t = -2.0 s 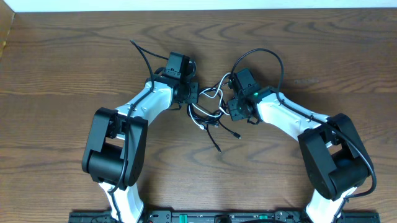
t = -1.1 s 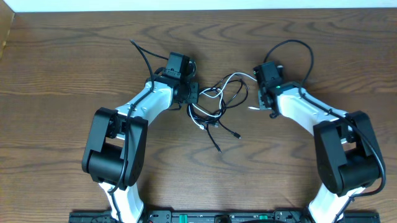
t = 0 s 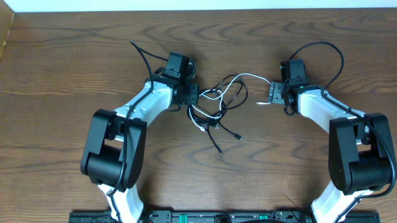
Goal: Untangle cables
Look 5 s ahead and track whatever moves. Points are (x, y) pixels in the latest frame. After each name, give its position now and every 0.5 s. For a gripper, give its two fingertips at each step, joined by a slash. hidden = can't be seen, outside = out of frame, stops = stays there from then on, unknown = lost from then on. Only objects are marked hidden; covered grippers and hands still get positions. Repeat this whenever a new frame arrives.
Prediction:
white cable: (221, 97) (220, 97) (219, 96) (218, 97) (217, 98) (216, 99) (216, 99) (215, 100) (212, 101) (203, 98) (196, 98)
black cable bundle: (216, 109) (216, 109) (216, 109) (216, 109) (216, 109) (216, 109) (216, 109) (215, 110) (212, 111) (202, 110) (197, 110)
robot's left gripper: (192, 96)/(193, 96) (191, 92)/(194, 93) (188, 92)/(193, 92) (169, 93)/(176, 92) (156, 94)/(162, 92) (172, 91)/(173, 91) (179, 95)/(180, 95) (180, 98)/(181, 98) (181, 98)/(187, 96) (185, 100)/(192, 98) (176, 100)/(184, 98)
robot's right gripper: (275, 92)/(298, 95) (275, 92)/(298, 95) (271, 92)/(299, 96) (270, 92)/(297, 96) (271, 99)/(297, 100) (247, 90)/(272, 90) (215, 106)/(222, 104) (193, 115)/(200, 112) (195, 104)/(195, 104) (196, 95)/(196, 95) (195, 91)/(195, 91)

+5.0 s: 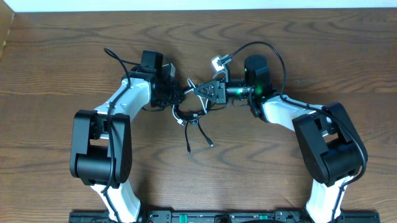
white cable: (196, 98) (188, 92) (192, 83) (202, 76) (200, 87) (200, 96) (200, 97) (197, 96) stops
robot's left gripper: (176, 100)/(184, 98) (173, 99)/(181, 98) (171, 99)/(179, 98) (168, 100)/(176, 98) (166, 100)/(179, 97) (172, 101)/(183, 98) (172, 100)/(183, 97) (175, 99)/(176, 99) (176, 96)/(177, 96) (175, 92)/(182, 91) (170, 100)/(182, 97)
robot's right gripper: (195, 91)/(195, 91) (192, 79)/(192, 79) (207, 62)/(207, 62) (227, 54)/(227, 54) (250, 44)/(250, 44) (242, 69)/(243, 69) (219, 95)/(229, 91) (202, 108)/(218, 100) (201, 113)/(217, 106) stops

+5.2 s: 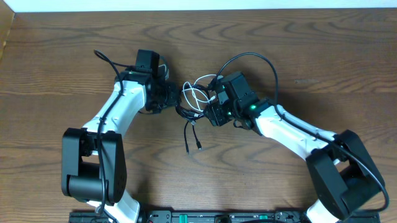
white cable: (197, 93) (197, 92) (195, 92) (193, 92) (191, 92) (187, 95) (186, 97) (187, 97) (190, 97) (196, 96) (200, 95)
black cable bundle: (199, 108) (197, 108) (196, 109) (194, 109) (192, 109) (190, 110) (189, 110) (190, 110) (191, 110) (195, 111) (198, 110)
robot's left gripper: (170, 103)/(181, 100) (174, 111)/(180, 109) (177, 105)/(178, 105) (175, 99)/(176, 99) (166, 97)/(167, 97) (154, 101)/(156, 100) (149, 105)/(159, 101) (159, 107)/(172, 101) (161, 107)/(175, 102) (170, 107)/(179, 104) (175, 106)/(176, 106)
robot's right gripper: (204, 112)/(217, 106) (201, 114)/(216, 107) (201, 113)/(214, 105) (201, 113)/(214, 105) (201, 113)/(214, 105) (201, 113)/(214, 104) (201, 113)/(214, 104) (201, 114)/(215, 105) (202, 114)/(219, 105) (185, 136)/(203, 130) (176, 143)/(195, 138)

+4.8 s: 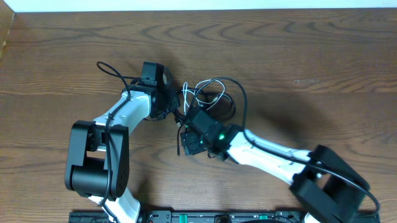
white cable: (200, 95) (200, 94) (177, 92) (159, 100) (169, 108) (180, 106) (183, 106) (174, 109) (164, 114) (155, 118) (151, 120)
black cable bundle: (198, 111) (198, 110) (185, 104) (180, 106) (198, 104) (207, 101) (206, 100) (193, 101) (184, 105) (175, 109) (172, 110)
robot's left gripper: (174, 106)/(176, 106) (173, 106)/(174, 105) (156, 105)/(157, 104) (142, 107)/(143, 106) (149, 106)/(149, 105) (158, 99)/(159, 97) (173, 97)/(179, 94) (169, 98)/(178, 94) (167, 98)/(176, 94) (166, 98)/(176, 93) (161, 97)/(170, 94)
robot's right gripper: (182, 142)/(201, 137) (187, 139)/(189, 139) (203, 137)/(203, 137) (257, 116)/(257, 116) (298, 104)/(298, 104) (303, 95)/(303, 95) (294, 90)/(294, 90) (263, 88)/(263, 88) (247, 89)/(247, 89) (247, 89)/(248, 89) (243, 90)/(253, 87)

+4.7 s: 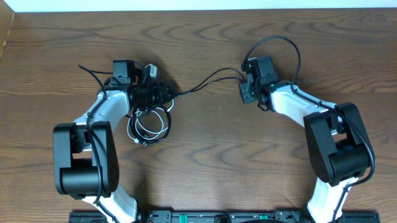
robot's left gripper: (166, 99)/(176, 94) (148, 101)/(157, 96) (132, 104)/(142, 98) (130, 108)/(140, 102) (137, 105)/(150, 97) (122, 111)/(137, 101) (128, 109)/(142, 99) (129, 108)/(143, 99) stops
robot's right gripper: (246, 89)/(250, 88) (243, 90)/(255, 87) (239, 92)/(252, 88) (202, 105)/(215, 103) (183, 108)/(200, 103) (180, 107)/(204, 99) (175, 108)/(195, 100) (169, 109)/(185, 103) (174, 106)/(185, 102) stops

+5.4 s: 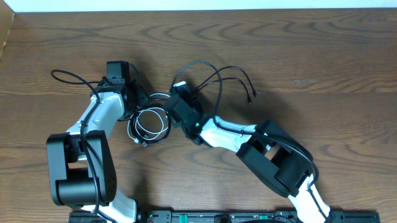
white cable: (151, 120) (151, 121) (152, 121) (153, 121) (149, 120) (142, 116) (141, 115) (141, 115) (145, 112) (151, 109) (156, 106)
black cable bundle: (172, 110) (172, 110) (172, 110) (172, 110) (172, 110) (170, 107) (169, 107) (169, 107) (175, 105) (183, 102) (189, 99)
robot's left gripper: (131, 108)/(145, 98) (131, 108)/(145, 98) (142, 101)/(152, 95) (140, 103)/(150, 97) (121, 112)/(130, 103) (122, 112)/(130, 103) (122, 111)/(131, 103) (121, 115)/(129, 106) (125, 115)/(134, 106) (134, 104)/(143, 96) (137, 105)/(146, 97)
robot's right gripper: (175, 109)/(189, 104) (194, 109)/(208, 106) (205, 102)/(215, 102) (200, 107)/(213, 105) (157, 137)/(167, 130) (152, 131)/(152, 131) (140, 118)/(140, 118) (143, 119)/(143, 119) (179, 116)/(179, 116) (218, 108)/(218, 108) (208, 108)/(208, 108)

